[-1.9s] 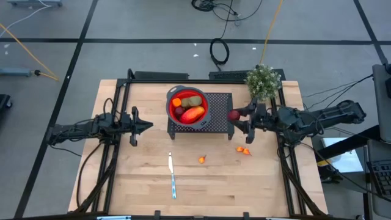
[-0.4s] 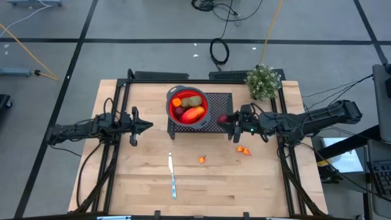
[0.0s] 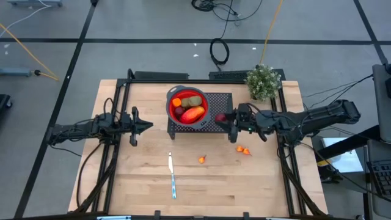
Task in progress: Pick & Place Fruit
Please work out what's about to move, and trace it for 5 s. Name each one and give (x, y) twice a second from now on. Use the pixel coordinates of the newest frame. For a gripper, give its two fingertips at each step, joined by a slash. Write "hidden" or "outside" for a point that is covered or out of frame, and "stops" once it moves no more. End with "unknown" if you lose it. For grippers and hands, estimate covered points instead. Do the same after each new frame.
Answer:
dark red plum: (221, 119) (215, 110) (210, 103) (204, 104) (201, 103) (200, 103) (199, 102) (199, 104) (198, 106) stops
robot's left gripper: (153, 125)/(153, 126) (153, 125)/(153, 126) (153, 125)/(153, 126) (151, 122)/(151, 123) (143, 111)/(143, 112) (140, 102)/(138, 108) (154, 99)/(154, 108) (174, 100)/(175, 111) (185, 99)/(186, 111) (187, 100)/(188, 112) (186, 95)/(188, 106)
robot's right gripper: (215, 120)/(218, 115) (210, 114)/(213, 107) (205, 108)/(208, 101) (201, 108)/(203, 101) (196, 108)/(198, 101) (195, 106)/(197, 98) (194, 106)/(196, 98) (194, 108)/(196, 101) (194, 115)/(195, 107) stops

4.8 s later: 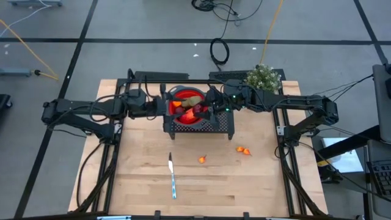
robot's left gripper: (187, 100)/(188, 111) (186, 96)/(187, 101) (192, 99)/(193, 102) (197, 100)/(197, 105) (197, 100)/(197, 105) (198, 100)/(197, 105) (197, 103)/(197, 106) stops

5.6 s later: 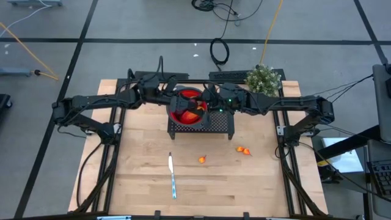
dark red plum: (191, 105) (191, 102) (190, 99) (187, 96) (184, 93) (181, 92) (180, 95) (181, 96) stops
robot's left gripper: (195, 102)/(196, 104) (194, 99)/(194, 102) (191, 95)/(192, 97) (189, 94)/(191, 96) (185, 89)/(187, 93) (182, 89)/(184, 95) (183, 90)/(185, 98) (184, 94)/(185, 103) stops
robot's right gripper: (189, 109)/(192, 99) (190, 107)/(193, 97) (194, 110)/(197, 99) (201, 107)/(203, 98) (202, 104)/(203, 100) (204, 107)/(204, 107) (216, 108)/(216, 108) (230, 112)/(230, 112) (234, 114)/(234, 114) (239, 117)/(239, 117) (244, 118)/(244, 118)

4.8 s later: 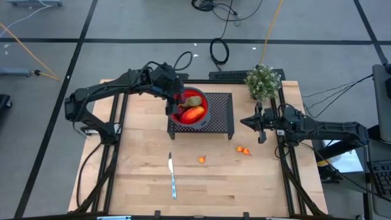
robot's left gripper: (183, 93)/(184, 102) (185, 93)/(186, 102) (186, 95)/(187, 103) (186, 94)/(187, 104) (179, 84)/(182, 94) (165, 84)/(166, 90) (162, 94)/(162, 98) (160, 105)/(160, 109) (152, 110)/(152, 114) (152, 114)/(152, 118) (152, 115)/(152, 119)
robot's right gripper: (240, 120)/(240, 120) (244, 118)/(244, 118) (244, 118)/(244, 118) (244, 118)/(244, 118) (244, 118)/(244, 118) (244, 119)/(244, 119) (244, 118)/(244, 118) (243, 122)/(243, 122) (244, 123)/(244, 123) (251, 126)/(251, 126) (252, 141)/(252, 141)

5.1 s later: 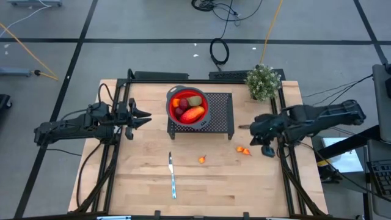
small orange pepper: (246, 152) (246, 152) (246, 152) (246, 152) (246, 152) (246, 152) (246, 152) (247, 152) (248, 154) (249, 159) (240, 156)
robot's right gripper: (251, 144)/(251, 144) (258, 149)/(258, 149) (258, 150)/(259, 147) (255, 149)/(259, 141) (248, 153)/(253, 145) (245, 155)/(248, 147) (244, 156)/(246, 149) (245, 155)/(247, 150) (247, 158)/(248, 154) (250, 164)/(250, 161) (237, 158)/(237, 156)

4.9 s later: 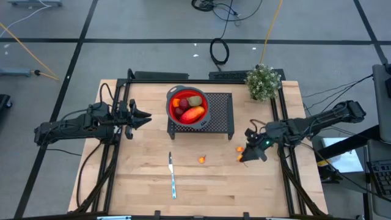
small orange pepper: (240, 158) (238, 147) (236, 137) (236, 130) (237, 126) (238, 120) (236, 116) (232, 119) (229, 125) (226, 132) (225, 135)
robot's left gripper: (152, 115)/(152, 119) (152, 115)/(152, 119) (152, 115)/(152, 118) (152, 116)/(152, 118) (152, 116)/(152, 118) (151, 111)/(150, 113) (159, 104)/(159, 107) (173, 104)/(173, 109) (196, 118)/(194, 123) (212, 129)/(210, 134) (219, 134)/(216, 138)
robot's right gripper: (240, 161)/(239, 159) (235, 149)/(233, 147) (233, 140)/(232, 136) (235, 131)/(234, 125) (236, 129)/(236, 123) (236, 124)/(235, 119) (235, 116)/(233, 114) (230, 118)/(228, 118) (226, 125)/(224, 125) (224, 133)/(222, 133) (222, 138)/(220, 137)

